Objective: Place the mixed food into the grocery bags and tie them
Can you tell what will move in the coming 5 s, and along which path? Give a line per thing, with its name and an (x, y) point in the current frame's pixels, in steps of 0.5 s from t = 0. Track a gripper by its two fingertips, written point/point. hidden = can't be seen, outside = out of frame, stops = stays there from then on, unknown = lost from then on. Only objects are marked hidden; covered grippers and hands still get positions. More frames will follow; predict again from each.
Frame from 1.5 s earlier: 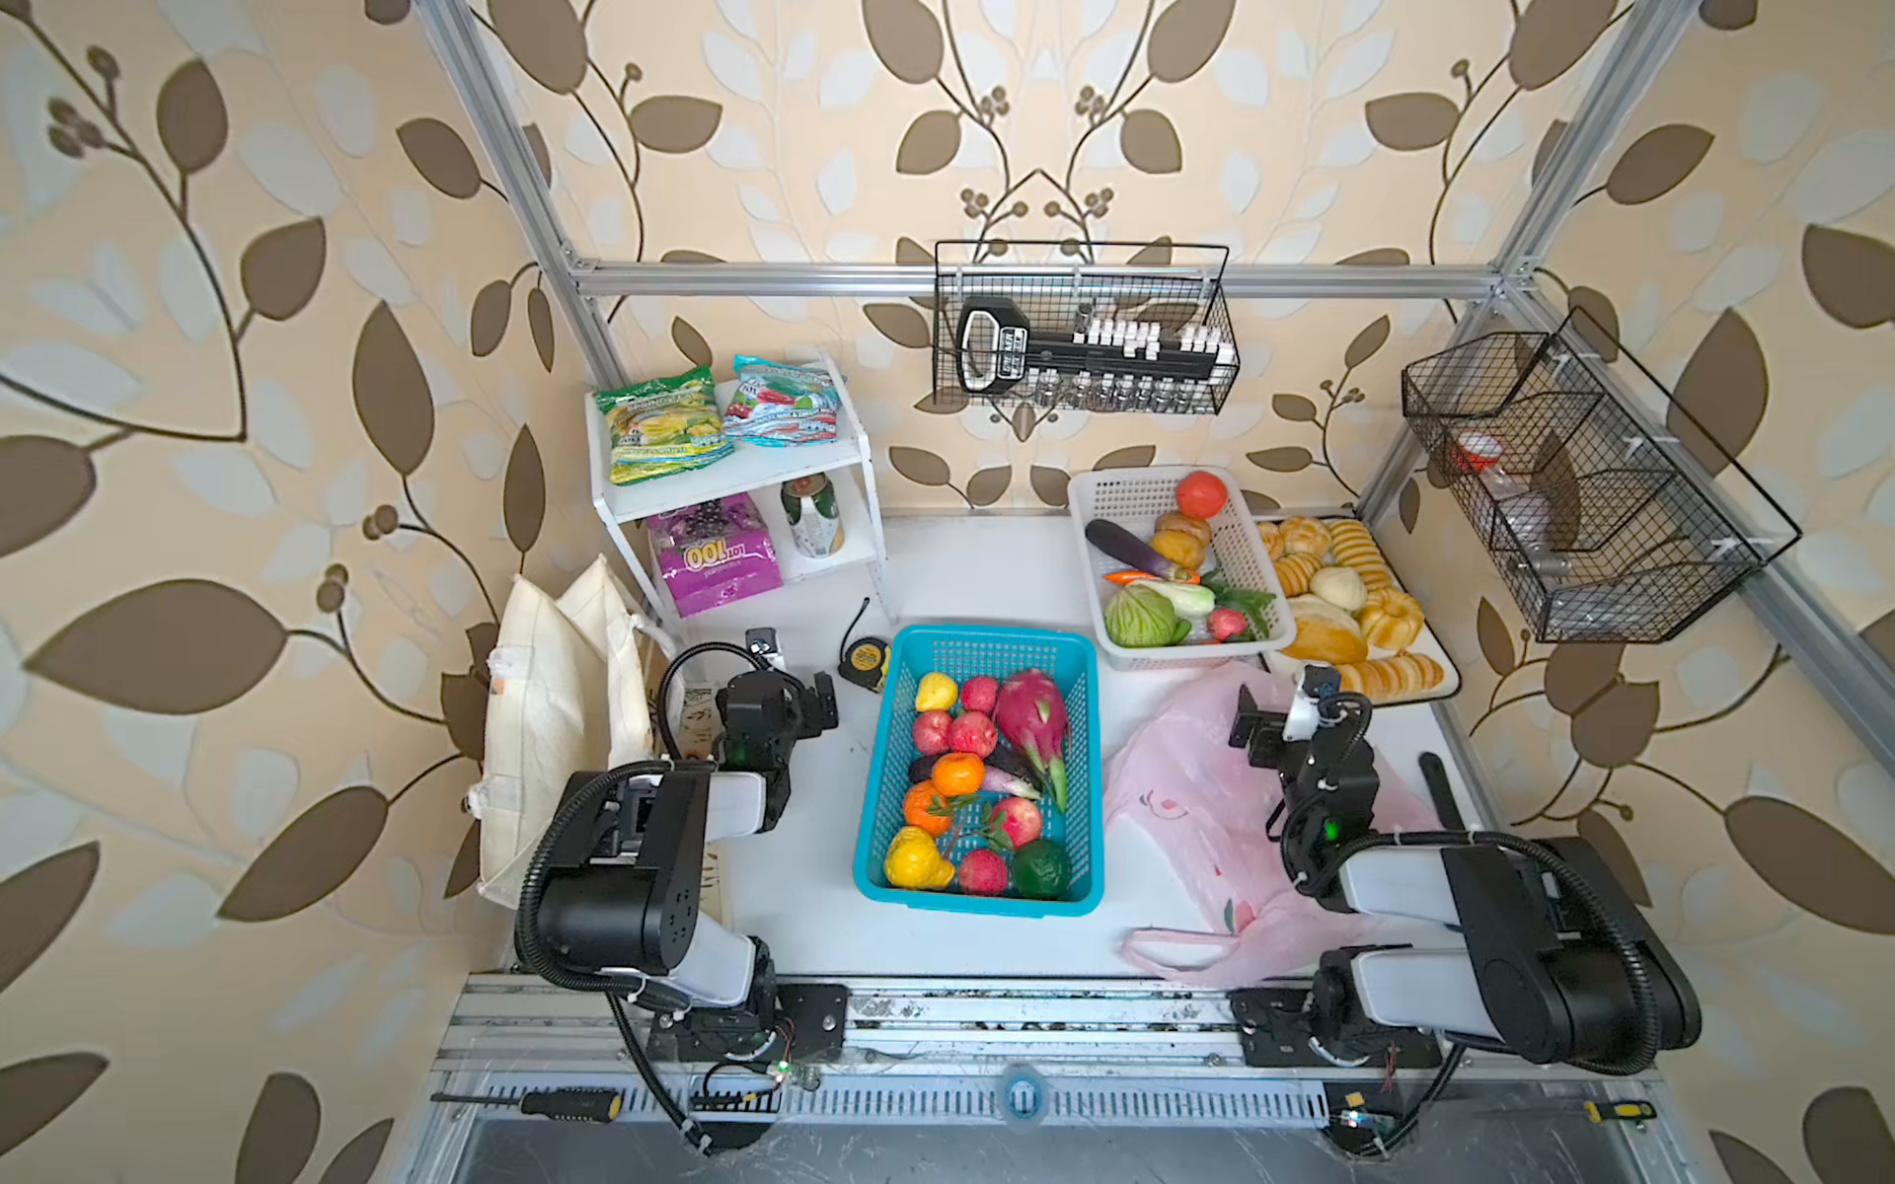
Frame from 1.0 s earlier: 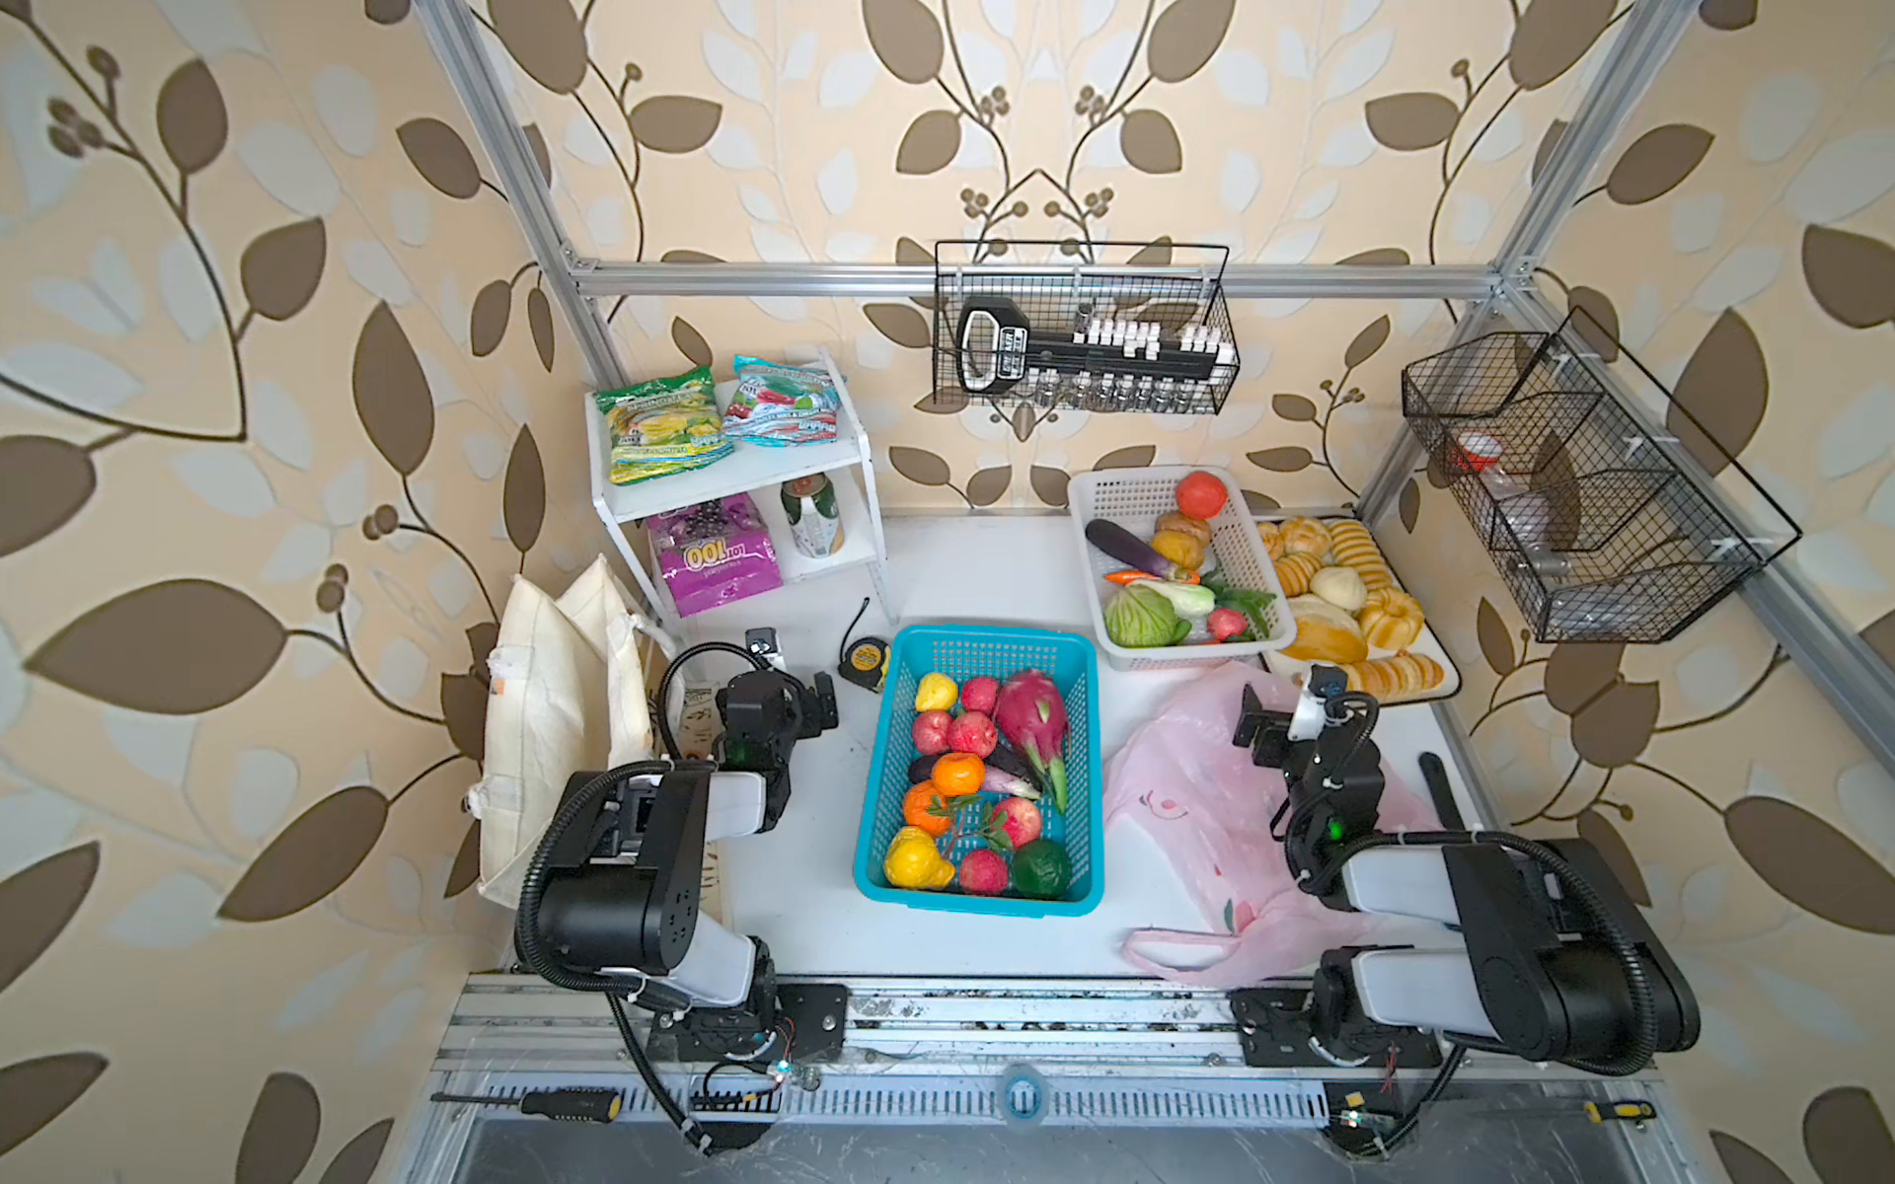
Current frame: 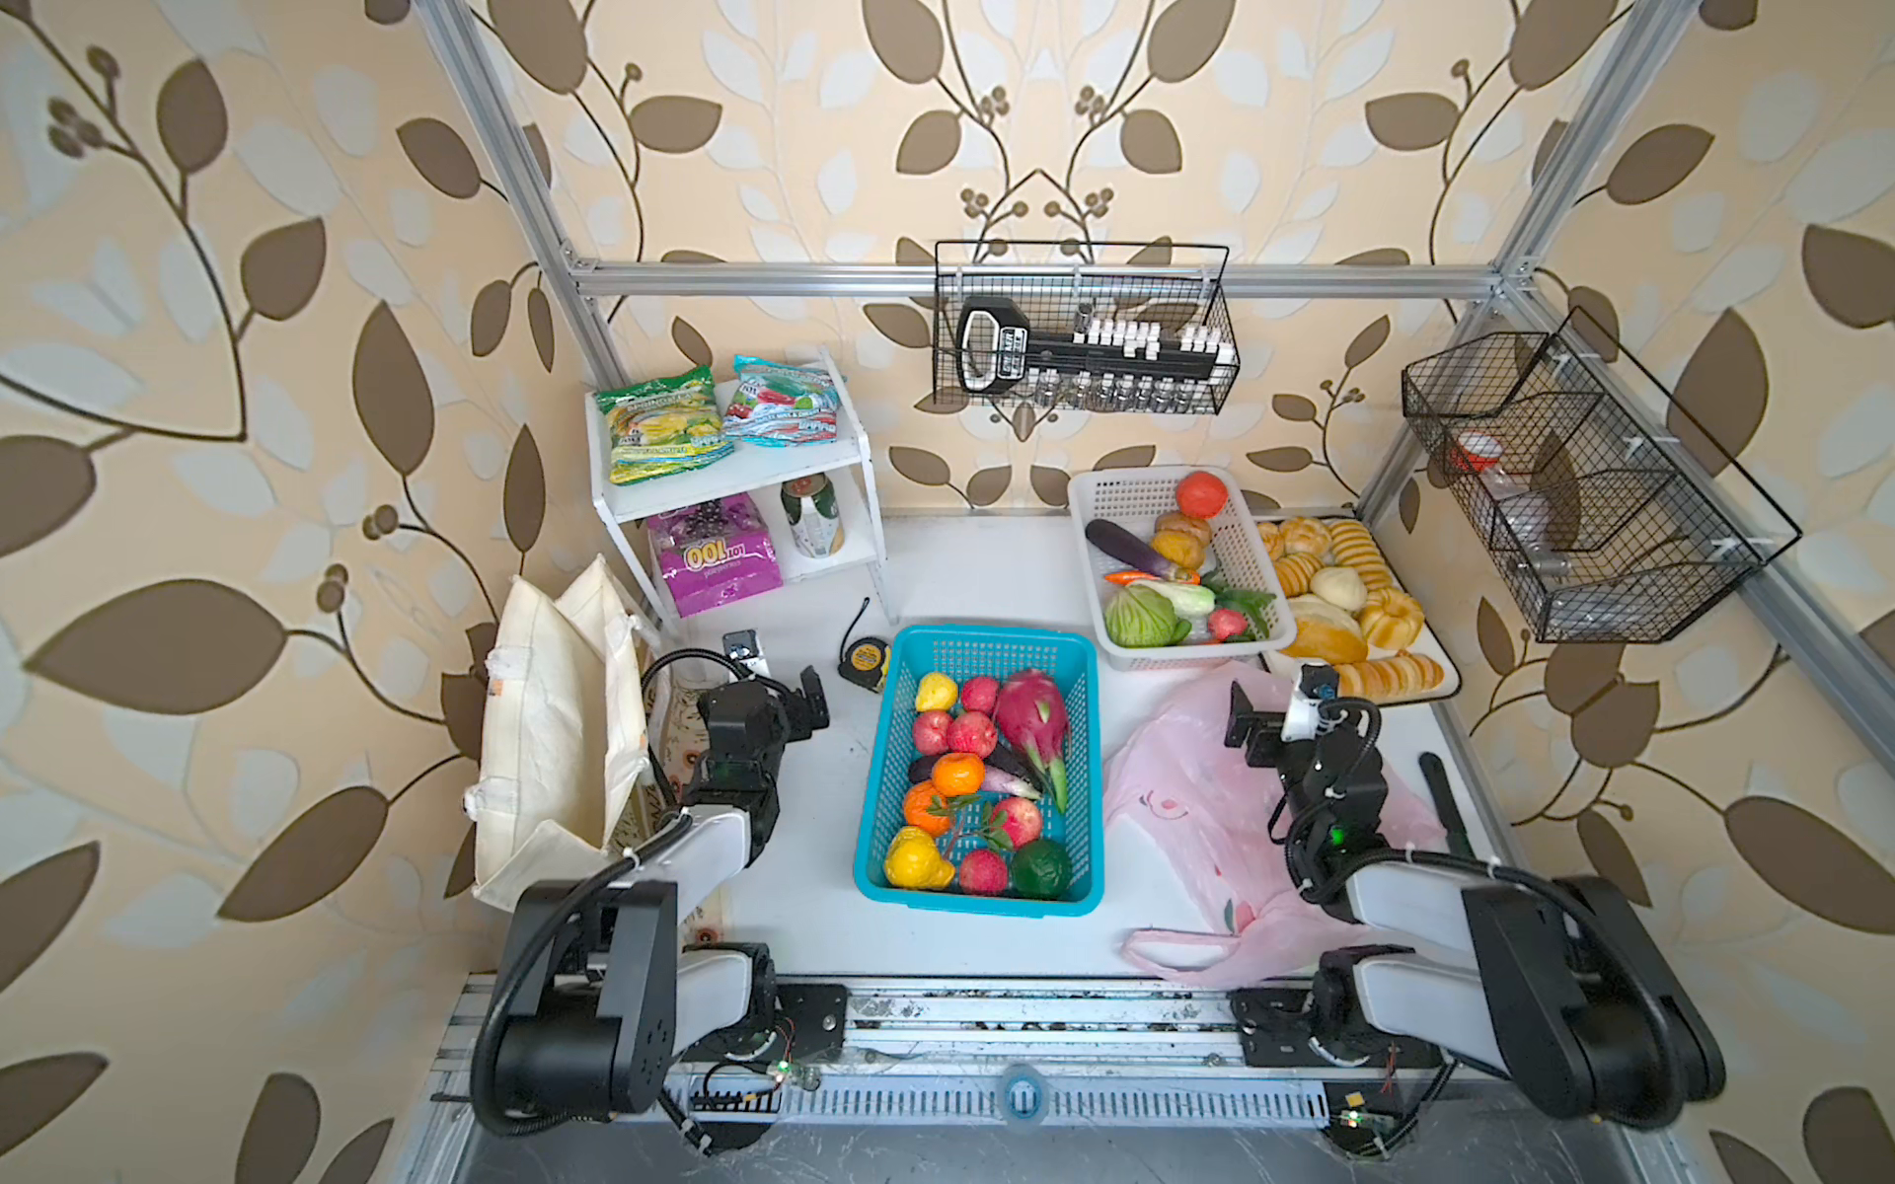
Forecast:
teal fruit basket: (980, 767) (982, 766) (984, 765) (989, 755) (1007, 710) (998, 657) (998, 657) (998, 654) (993, 605) (986, 568) (986, 562)
robot's left gripper: (735, 686)/(807, 674) (732, 699)/(801, 670) (773, 702)/(829, 670) (852, 704)/(913, 689) (850, 688)/(916, 677) (867, 699)/(930, 690) (854, 648)/(923, 642) (650, 614)/(754, 590) (566, 662)/(663, 622) (506, 663)/(605, 609) (509, 682)/(607, 627)
robot's right gripper: (1237, 685)/(1314, 687) (1255, 644)/(1314, 657) (1102, 830)/(1131, 826) (1096, 802)/(1104, 802) (1110, 751)/(1117, 753) (1088, 688)/(1111, 694) (1015, 832)/(1046, 814) (1005, 798)/(1040, 790) (981, 725)/(1015, 721) (965, 681)/(999, 679) (966, 686)/(1000, 681)

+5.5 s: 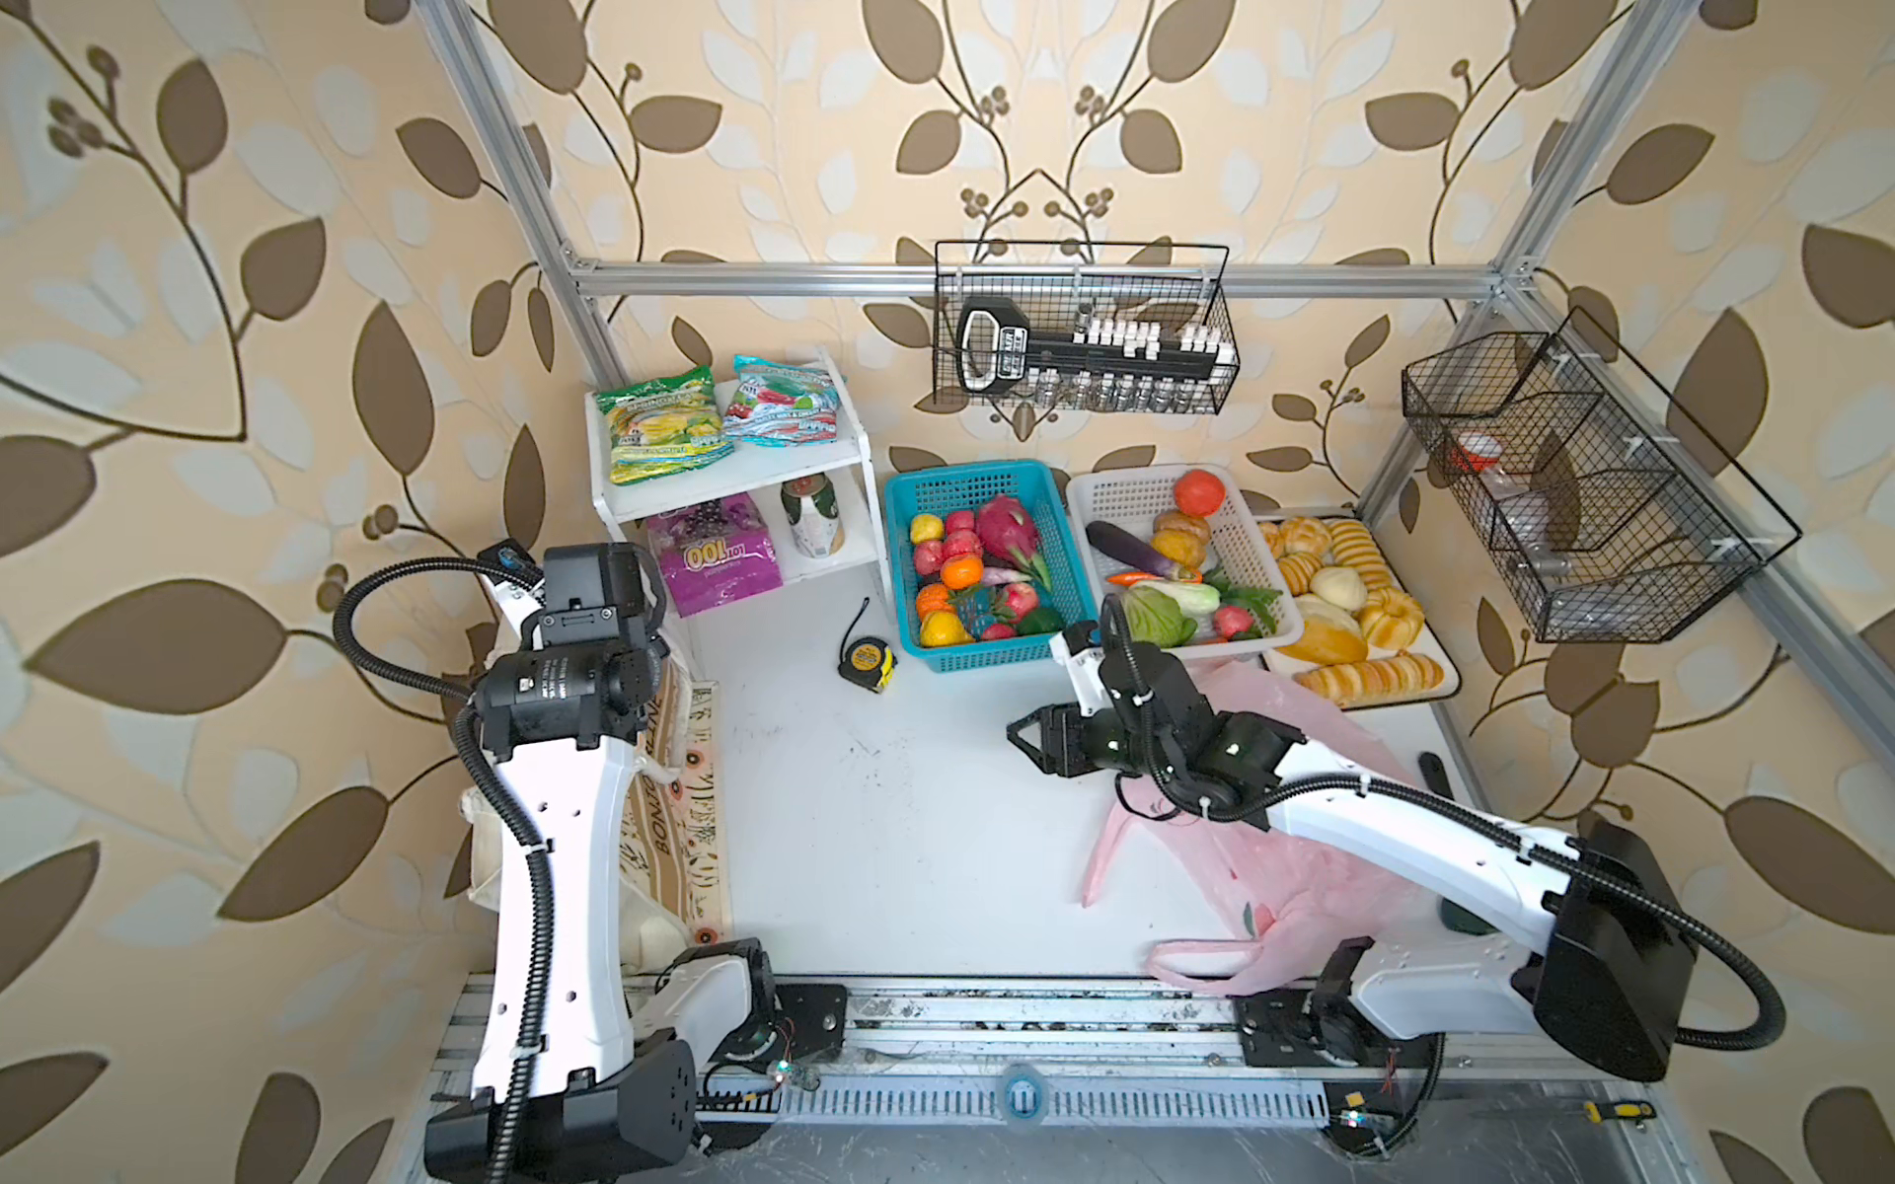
cream canvas tote bag: (589, 761) (589, 761) (589, 761) (589, 761) (591, 761) (653, 783) (750, 806) (827, 795) (887, 778) (888, 770) (903, 767)
robot's left gripper: (506, 694)/(603, 638) (600, 698)/(639, 679) (670, 706)/(671, 705) (536, 685)/(638, 637) (619, 711)/(670, 696) (708, 714)/(710, 713) (860, 716)/(862, 715) (918, 707)/(920, 706) (980, 671)/(1020, 663) (726, 625)/(826, 604) (820, 698)/(855, 690)
robot's right gripper: (1011, 730)/(1044, 724) (1032, 737)/(1066, 732) (1045, 729)/(1079, 727) (1043, 732)/(1078, 730) (1039, 739)/(1075, 737) (1046, 734)/(1081, 733) (1081, 730)/(1115, 734) (1087, 722)/(1120, 727) (1078, 709)/(1110, 716) (951, 696)/(995, 694) (972, 694)/(974, 693)

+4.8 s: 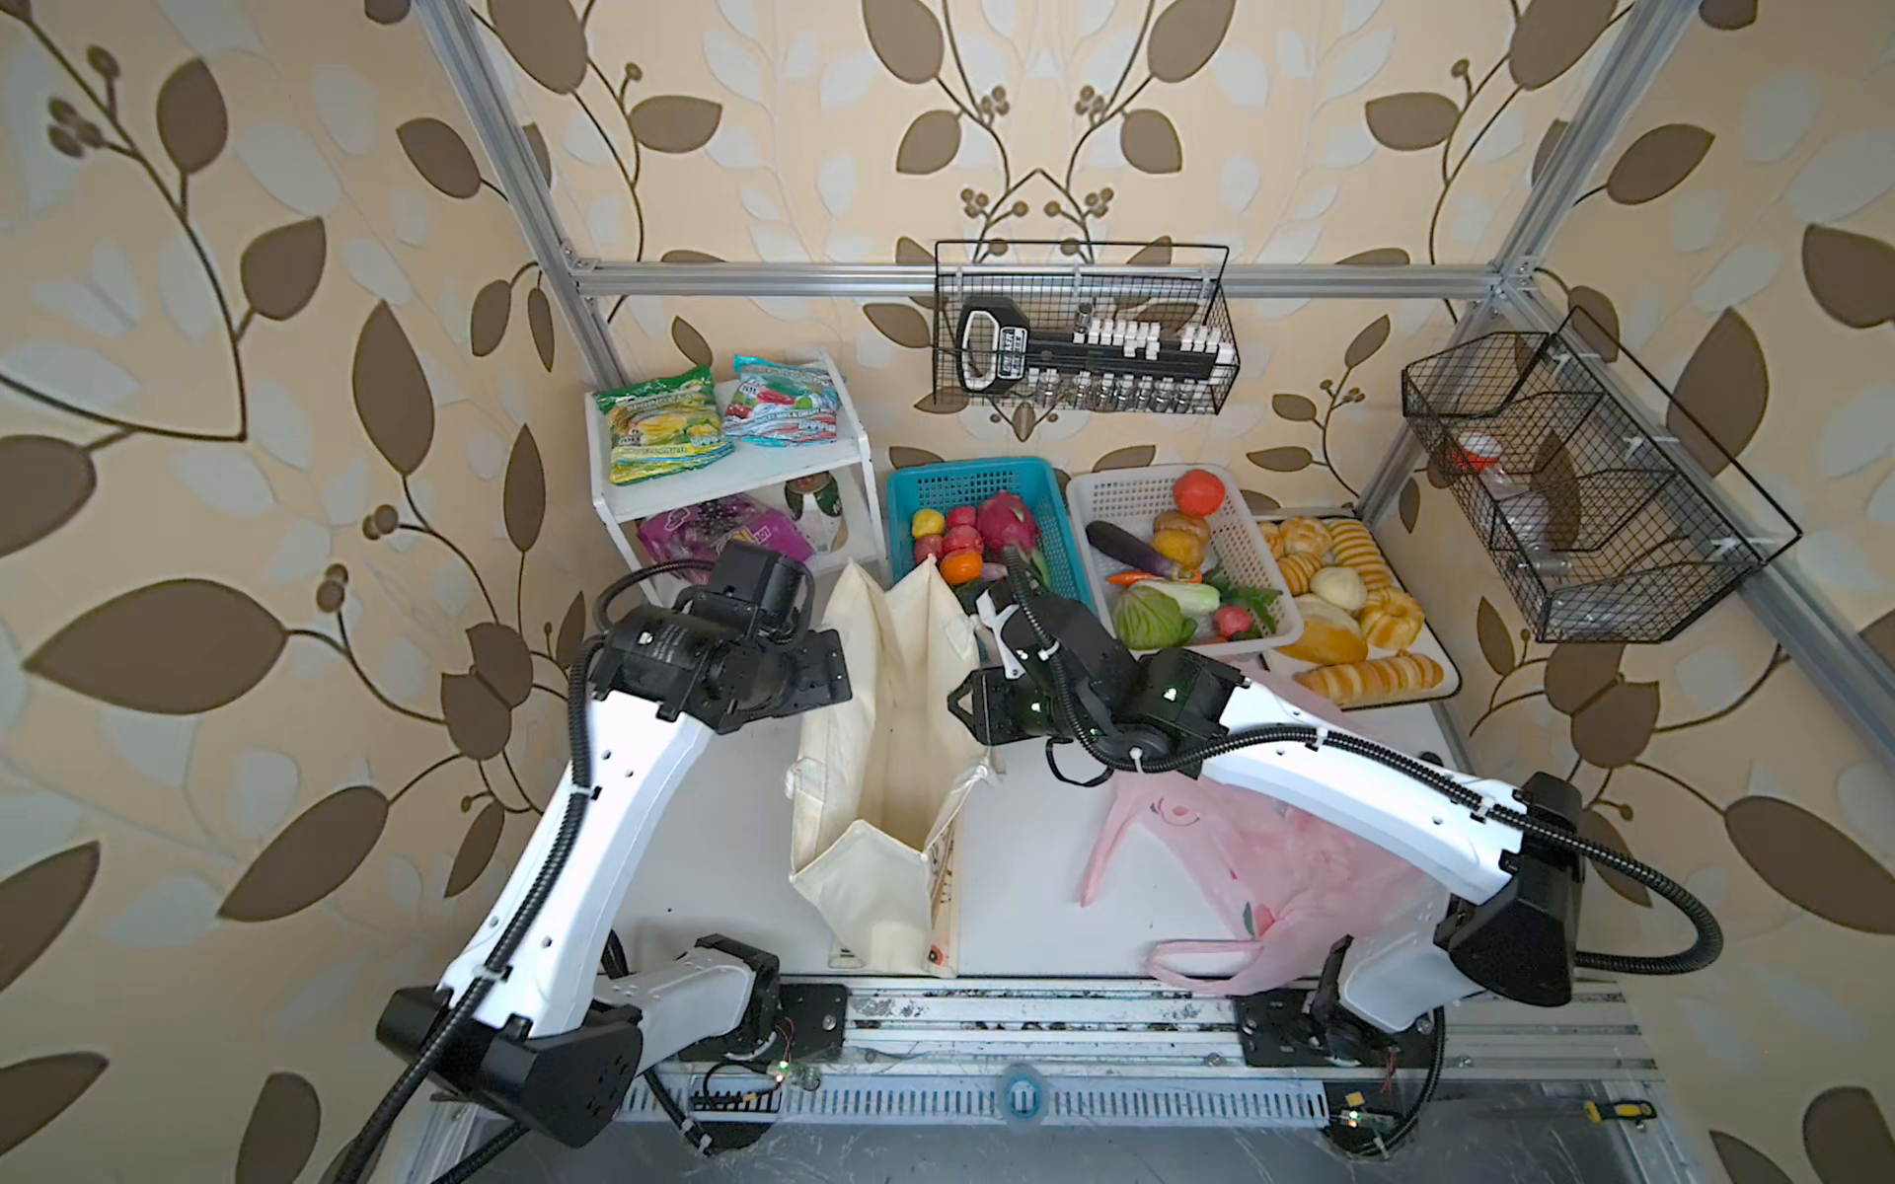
cream canvas tote bag: (888, 770) (925, 764) (961, 758) (998, 752) stops
robot's left gripper: (760, 697)/(838, 677) (851, 684)/(853, 683) (871, 677)/(898, 669) (816, 620)/(882, 606) (767, 594)/(849, 602) (764, 561)/(840, 560) (777, 547)/(845, 543) (778, 533)/(846, 528) (782, 525)/(850, 520) (788, 518)/(848, 514) (801, 516)/(847, 516)
robot's right gripper: (952, 701)/(979, 697) (1050, 684)/(1052, 684) (1121, 680)/(1126, 680) (1111, 656)/(1154, 656) (1147, 673)/(1187, 675) (1175, 673)/(1215, 679) (1181, 684)/(1224, 690) (1181, 687)/(1225, 692) (1170, 691)/(1216, 695) stops

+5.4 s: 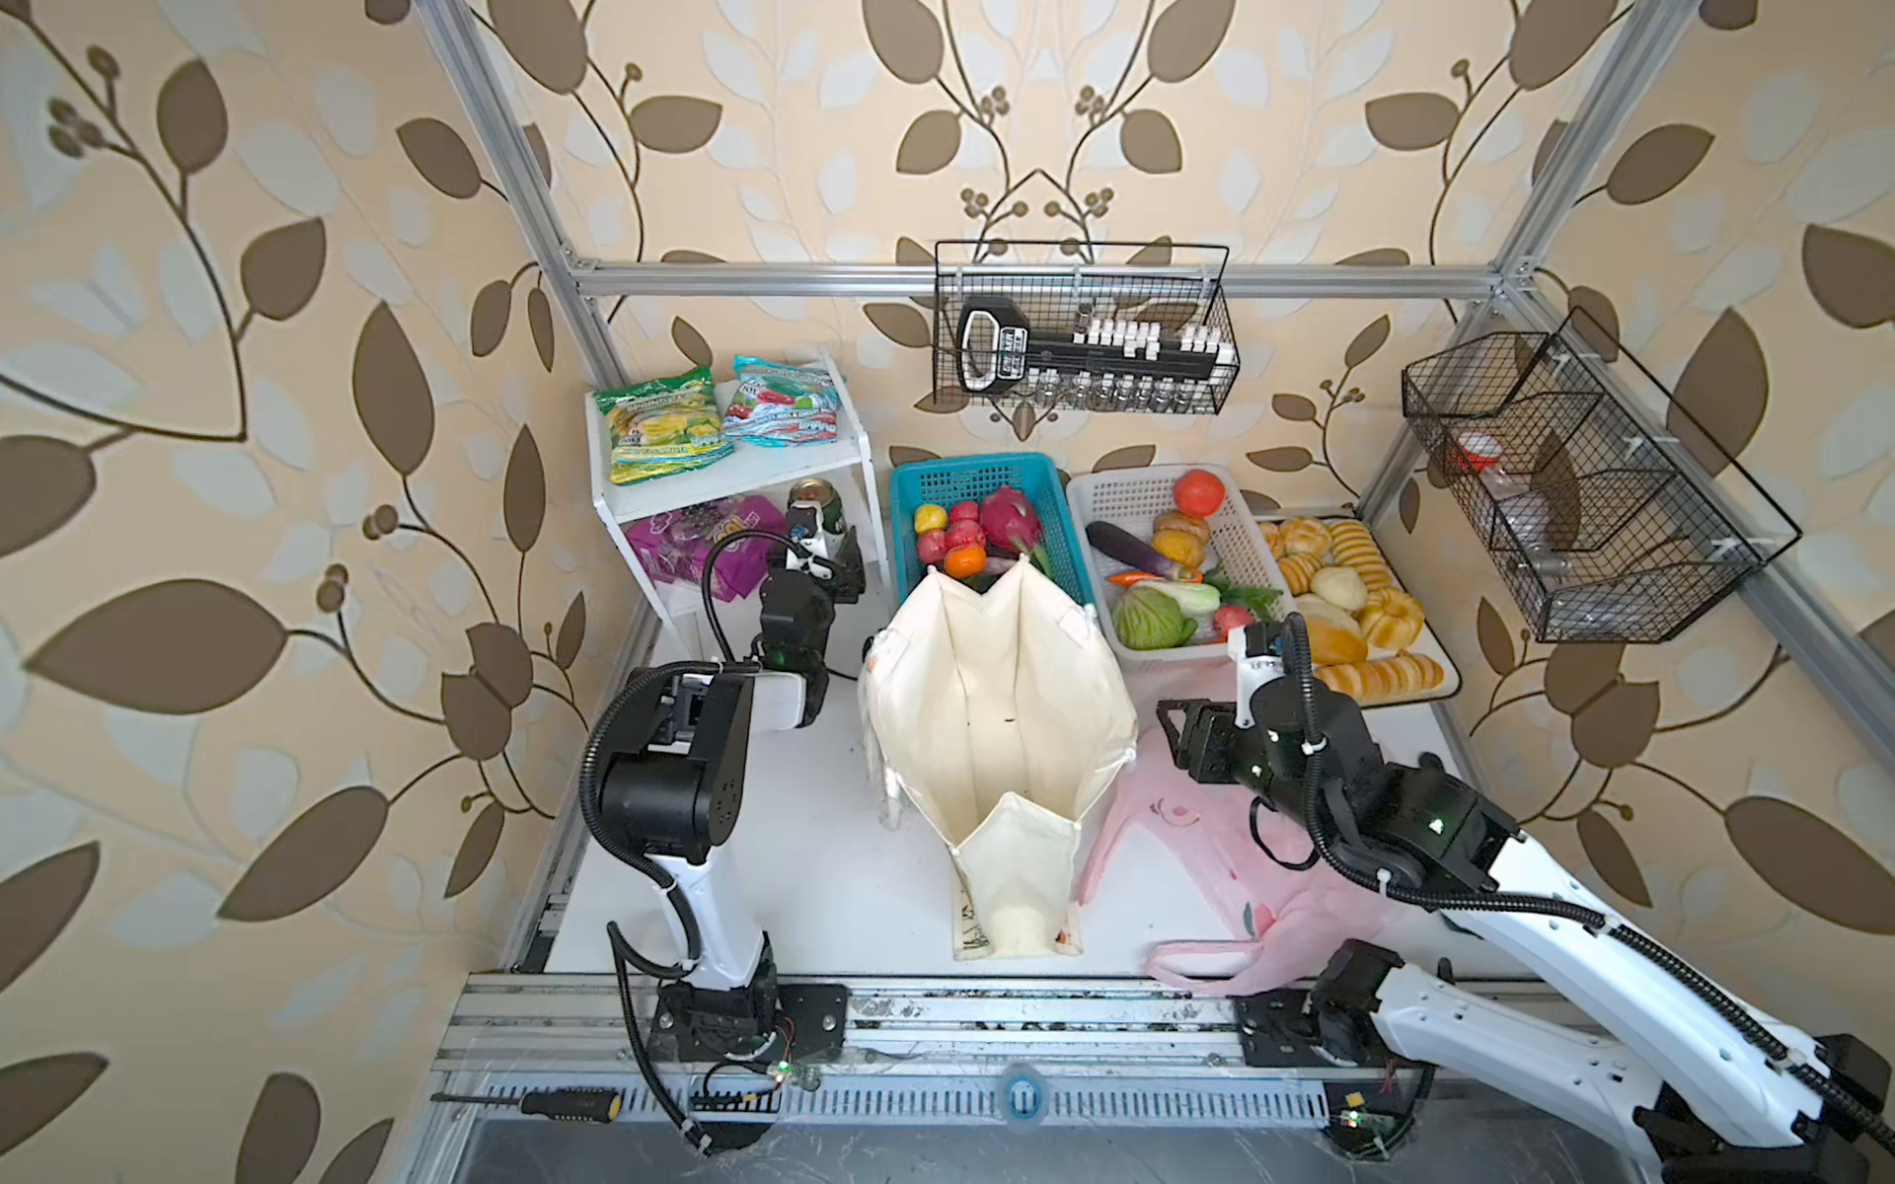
green drink can: (817, 521) (817, 519) (817, 525) (808, 540) (807, 563) (853, 601) (882, 630) (903, 654) (905, 657) (908, 663) (920, 671)
robot's left gripper: (800, 529)/(851, 530) (799, 521)/(855, 522) (807, 526)/(853, 528) (805, 558)/(853, 562) (799, 557)/(853, 574) (874, 591)/(910, 645) (922, 637)/(936, 698) (934, 662)/(944, 722) stops
robot's right gripper: (1162, 707)/(1207, 709) (1162, 707)/(1208, 710) (1161, 712)/(1206, 714) (1164, 709)/(1209, 712) (1158, 681)/(1202, 680) (1124, 671)/(1151, 647) (1025, 693)/(1055, 632) (936, 666)/(973, 599) (893, 682)/(925, 612) (883, 694)/(911, 626) (887, 682)/(909, 633)

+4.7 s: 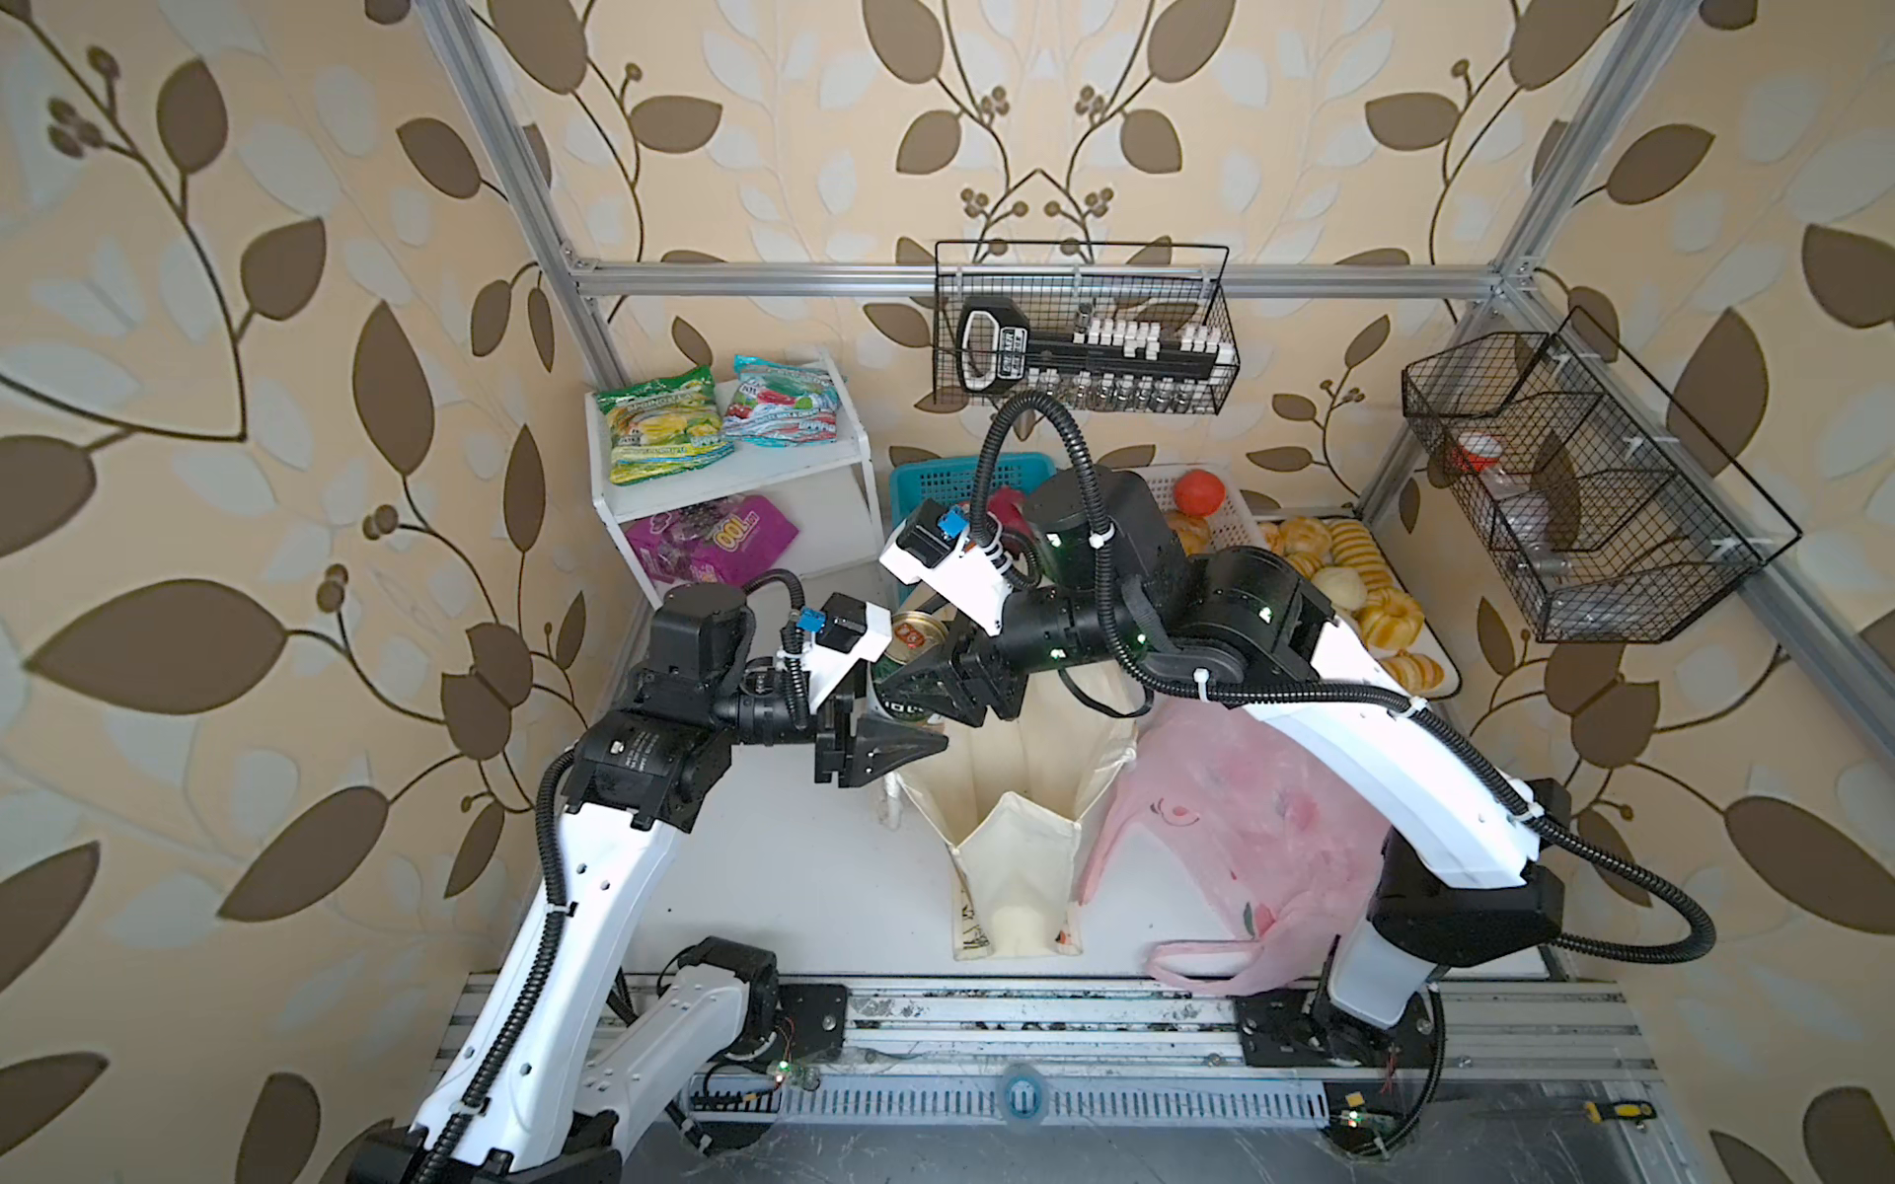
green drink can: (909, 666) (927, 675) (1045, 654) (1018, 671) (991, 688) (979, 706) stops
robot's left gripper: (938, 675)/(946, 736) (931, 659)/(946, 743) (815, 610)/(881, 640) (849, 686)/(892, 671) (898, 696)/(900, 695) stops
robot's right gripper: (885, 686)/(909, 631) (904, 691)/(928, 641) (1016, 659)/(1054, 630) (956, 700)/(989, 663) (950, 695)/(984, 664) (958, 695)/(995, 671) (962, 702)/(999, 680) (963, 705)/(1000, 684) (962, 707)/(1000, 684) (943, 691)/(996, 657) (951, 661)/(1009, 625)

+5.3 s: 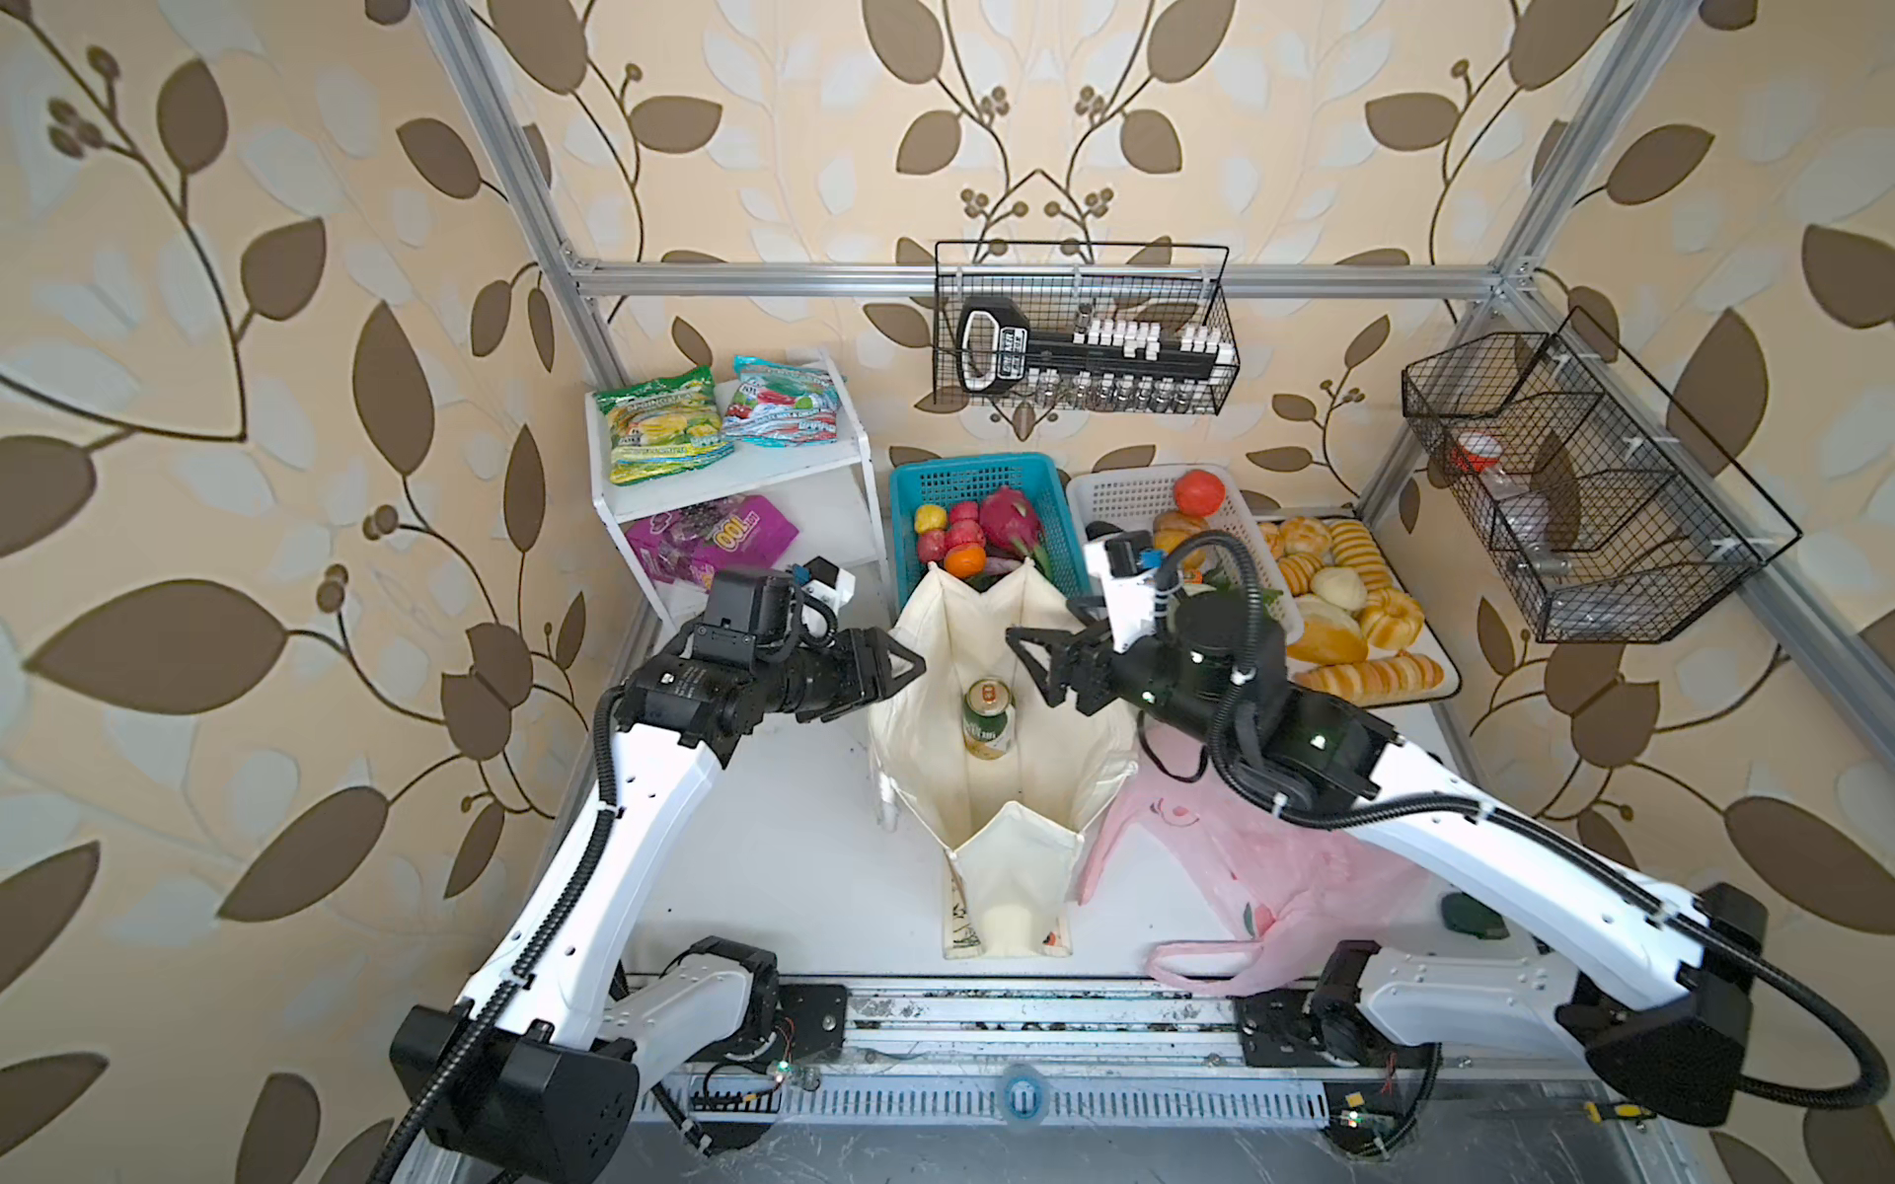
robot's left gripper: (886, 679)/(922, 665) (752, 614)/(820, 600) (717, 613)/(784, 595) (711, 592)/(772, 573) (711, 583)/(767, 566) (754, 569)/(756, 568) (782, 574)/(784, 574) (769, 595)/(798, 592) (773, 582)/(785, 580) (765, 589)/(766, 588) (757, 564)/(758, 564)
robot's right gripper: (1011, 633)/(1068, 605) (1082, 667)/(1137, 648) (1115, 683)/(1171, 667) (1116, 699)/(1172, 685) (1122, 704)/(1178, 691) (1130, 726)/(1187, 716) (1128, 726)/(1184, 718) (1128, 725)/(1184, 716) (1132, 729)/(1188, 721) (1133, 726)/(1189, 718) (1120, 708)/(1173, 696)

